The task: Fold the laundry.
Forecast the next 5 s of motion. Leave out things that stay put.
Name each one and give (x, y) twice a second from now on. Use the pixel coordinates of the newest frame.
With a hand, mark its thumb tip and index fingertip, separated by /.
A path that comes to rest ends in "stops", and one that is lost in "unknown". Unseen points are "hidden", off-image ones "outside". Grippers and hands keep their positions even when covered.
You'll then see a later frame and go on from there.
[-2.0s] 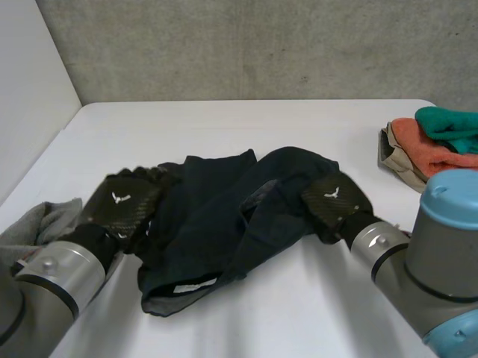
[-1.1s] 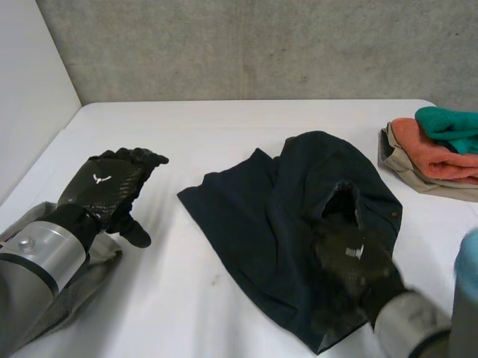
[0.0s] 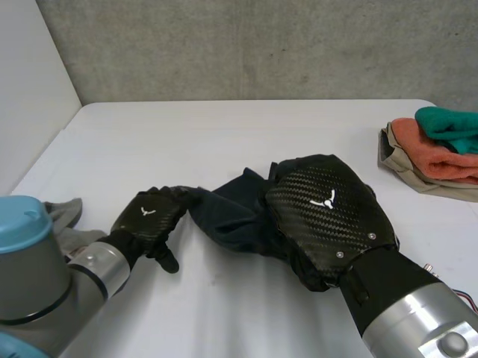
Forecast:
dark navy shorts: (290, 220) (288, 235) (297, 235) (249, 162) (236, 80) (234, 169) (248, 223) (250, 75) (251, 133) (251, 176) (246, 161)
left robot hand: (175, 269)/(199, 197) (161, 235)/(171, 175) (178, 233)/(186, 211) (105, 140)/(119, 116) outside (141, 209)/(152, 187) (142, 345)/(164, 317) outside outside (170, 209)/(185, 186) (159, 163)/(174, 141)
right robot hand: (295, 268)/(267, 213) (299, 268)/(267, 205) (306, 250)/(273, 190) (362, 134)/(350, 112) outside (318, 173)/(301, 151) (357, 306)/(336, 283) outside outside (334, 232)/(321, 186) (340, 174)/(326, 136)

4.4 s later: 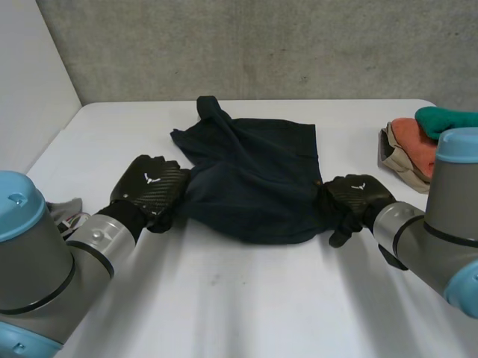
dark navy shorts: (252, 179) (247, 164) (242, 148) (244, 94) (252, 159) (249, 131) (245, 103) (220, 70) (244, 205) (249, 257) (249, 257)
left robot hand: (172, 218)/(187, 195) (161, 172)/(176, 150) (151, 127)/(166, 105) (122, 63)/(140, 40) (175, 207)/(189, 184) (140, 118)/(156, 96) (105, 28)/(123, 7) (107, 80)/(123, 59) (147, 259)/(168, 229) (135, 285)/(182, 222) (166, 246)/(195, 202)
right robot hand: (333, 243)/(320, 195) (339, 186)/(325, 146) (345, 128)/(331, 97) (363, 46)/(351, 23) (320, 166)/(307, 139) (333, 94)/(322, 70) (347, 22)/(336, 2) (325, 83)/(313, 56) (325, 245)/(310, 221) (344, 300)/(327, 274) (338, 299)/(320, 273)

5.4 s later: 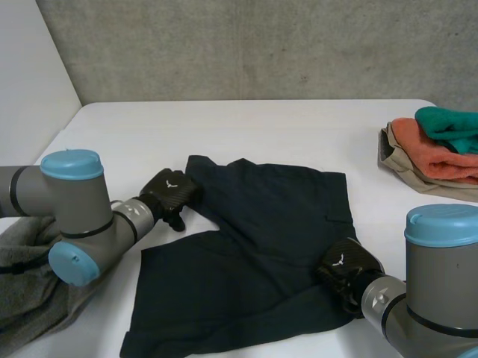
dark navy shorts: (249, 257) (249, 256) (249, 256) (246, 255) (243, 254) (247, 244) (253, 231) (258, 213) (261, 206) (264, 211) (266, 217)
left robot hand: (181, 229)/(202, 194) (187, 216)/(206, 186) (193, 215)/(208, 193) (168, 235)/(189, 199) (144, 255)/(169, 205) (148, 238)/(172, 188) (158, 211)/(180, 166) (170, 186)/(190, 131) (180, 210)/(199, 139) (198, 234)/(216, 158) (221, 235)/(241, 162)
right robot hand: (336, 300)/(317, 274) (336, 301)/(317, 277) (336, 302)/(317, 278) (336, 297)/(317, 272) (336, 292)/(317, 266) (342, 264)/(324, 238) (350, 230)/(333, 206) (349, 189)/(331, 150) (351, 209)/(335, 176) (345, 235)/(330, 202) (330, 234)/(312, 185)

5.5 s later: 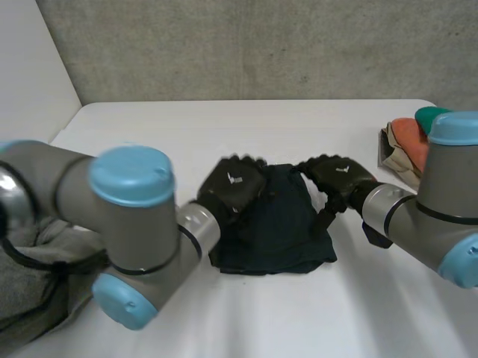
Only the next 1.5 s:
left robot hand: (245, 237)/(265, 166) (214, 226)/(232, 172) (238, 245)/(319, 172) (250, 254)/(329, 176)
right robot hand: (314, 233)/(294, 169) (329, 228)/(299, 169) (275, 268)/(258, 220) (273, 257)/(258, 209)

